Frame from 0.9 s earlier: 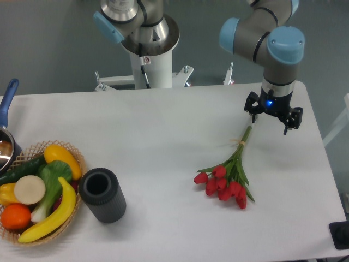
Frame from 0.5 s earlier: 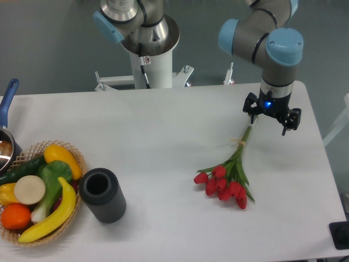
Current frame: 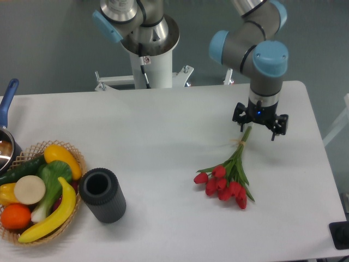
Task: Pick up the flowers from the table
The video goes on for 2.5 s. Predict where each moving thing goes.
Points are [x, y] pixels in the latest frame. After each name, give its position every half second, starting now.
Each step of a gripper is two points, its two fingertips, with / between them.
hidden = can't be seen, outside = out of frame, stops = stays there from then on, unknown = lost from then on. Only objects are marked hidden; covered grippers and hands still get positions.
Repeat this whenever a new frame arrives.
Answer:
bunch of red tulips: [229, 175] [229, 175] [229, 174] [235, 170] [255, 163] [267, 159]
gripper: [272, 137]/[244, 130] [254, 155]/[228, 144] [244, 166]/[219, 156] [237, 161]/[237, 161] [262, 156]/[262, 156] [270, 152]/[270, 152]

